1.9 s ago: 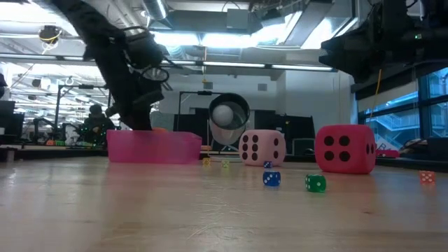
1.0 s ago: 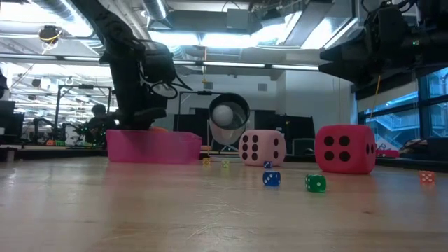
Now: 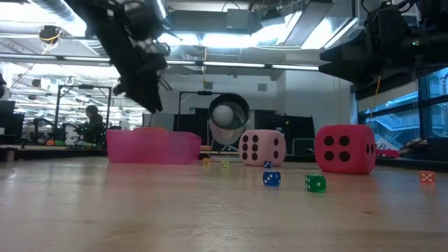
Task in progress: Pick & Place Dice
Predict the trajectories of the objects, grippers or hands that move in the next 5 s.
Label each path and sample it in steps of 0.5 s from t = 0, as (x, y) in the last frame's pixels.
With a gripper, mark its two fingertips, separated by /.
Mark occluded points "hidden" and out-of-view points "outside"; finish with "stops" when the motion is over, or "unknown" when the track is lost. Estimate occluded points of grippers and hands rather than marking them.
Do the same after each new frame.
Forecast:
large red foam die: (345, 149) (345, 149) (345, 149) (345, 149) (345, 149) (345, 149) (345, 149) (345, 149) (345, 149) (349, 146) (334, 144)
robot's left gripper: (158, 107)/(163, 105) (165, 95)/(169, 91) (182, 82)/(184, 79) (176, 95)/(179, 95) (178, 123)/(180, 124) (166, 127)/(168, 130) (186, 109)/(188, 110) (198, 77)/(197, 74) (207, 91)/(206, 88) (200, 103)/(199, 99) (200, 103)/(199, 100)
robot's right gripper: (320, 56)/(318, 68) (320, 56)/(318, 68) (325, 29)/(317, 48) (317, 33)/(314, 48) (314, 42)/(312, 54) (313, 48)/(312, 59) (313, 47)/(312, 60) (318, 44)/(312, 59) (339, 88)/(334, 96) (366, 124)/(361, 123) (369, 141)/(365, 136)

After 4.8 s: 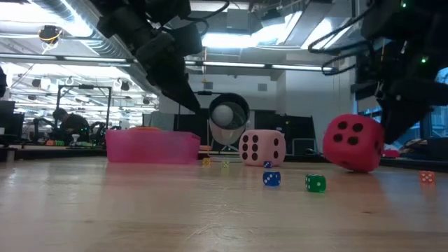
large red foam die: (354, 143) (304, 147) (277, 147) (272, 147) (255, 146) (251, 146) (251, 146) (251, 146) (251, 146) (251, 146) (240, 146)
robot's left gripper: (200, 102)/(199, 99) (199, 103)/(198, 100) (197, 105)/(196, 102) (199, 103)/(197, 100) (200, 102)/(198, 99) (211, 86)/(208, 83) (231, 97)/(229, 95) (263, 100)/(268, 103) (256, 115)/(262, 123) (246, 129)/(248, 144) (228, 136)/(227, 151)
robot's right gripper: (385, 143)/(380, 139) (334, 125)/(327, 127) (306, 119)/(299, 122) (317, 139)/(312, 134) (279, 131)/(275, 130) (286, 110)/(284, 110) (301, 120)/(302, 117) (337, 124)/(337, 117) (355, 92)/(352, 93) (358, 81)/(355, 85) (357, 80)/(355, 84)

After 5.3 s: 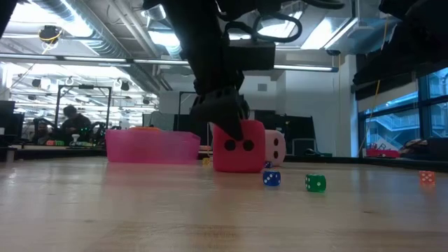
large red foam die: (239, 146) (239, 146) (233, 145) (227, 136) (217, 118) (197, 104) (184, 102) (184, 118) (183, 129) (184, 137) (184, 139)
robot's left gripper: (219, 164)/(216, 179) (216, 177)/(215, 181) (223, 153)/(223, 156) (225, 118)/(225, 119) (217, 78)/(217, 79) (186, 66)/(186, 66) (184, 83)/(184, 83) (182, 103)/(182, 103) (180, 110)/(180, 110) (182, 123)/(182, 123) (181, 122)/(181, 123)
robot's right gripper: (356, 79)/(354, 83) (356, 79)/(354, 83) (356, 79)/(354, 83) (355, 78)/(353, 82) (354, 77)/(353, 81) (350, 74)/(351, 77) (346, 70)/(349, 73) (340, 73)/(345, 76) (336, 78)/(342, 80) stops

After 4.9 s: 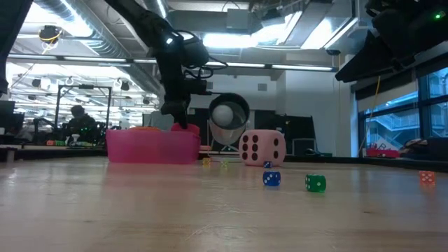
robot's left gripper: (181, 123)/(181, 123) (182, 122)/(181, 125) (181, 119)/(180, 125) (177, 113)/(176, 117) (179, 116)/(179, 116) (177, 125)/(177, 126) (177, 129)/(177, 130) (176, 137)/(176, 138) (177, 136)/(177, 137) (182, 109)/(182, 110) (179, 65)/(179, 62)

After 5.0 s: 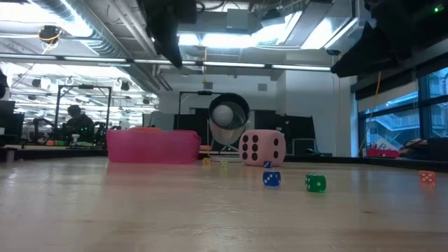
robot's left gripper: (179, 65)/(179, 62) (174, 83)/(171, 79) (198, 97)/(196, 97) (209, 126)/(209, 128) (209, 145)/(208, 149) (207, 146)/(207, 149) (207, 146)/(205, 150) (209, 144)/(208, 147) (209, 146)/(208, 149) (207, 158)/(205, 161) (202, 160)/(202, 161)
robot's right gripper: (332, 71)/(338, 76) (330, 58)/(331, 69) (324, 64)/(325, 75) (319, 75)/(321, 82) (318, 79)/(320, 84) (311, 83)/(316, 87) (308, 85)/(314, 89) stops

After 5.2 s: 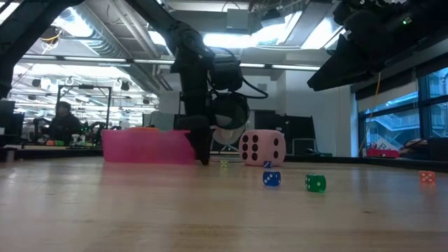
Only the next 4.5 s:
robot's left gripper: (204, 160)/(204, 160) (210, 146)/(210, 146) (212, 103)/(212, 103) (193, 59)/(193, 59) (179, 72)/(179, 71) (188, 52)/(188, 51) (200, 52)/(200, 52) (205, 51)/(205, 51) stops
robot's right gripper: (309, 85)/(313, 89) (309, 85)/(313, 89) (308, 85)/(313, 89) (302, 71)/(306, 80) (279, 37)/(282, 58) (229, 49)/(229, 76) (208, 34)/(203, 63) (206, 29)/(200, 59) (205, 35)/(201, 53) (204, 40)/(202, 49)

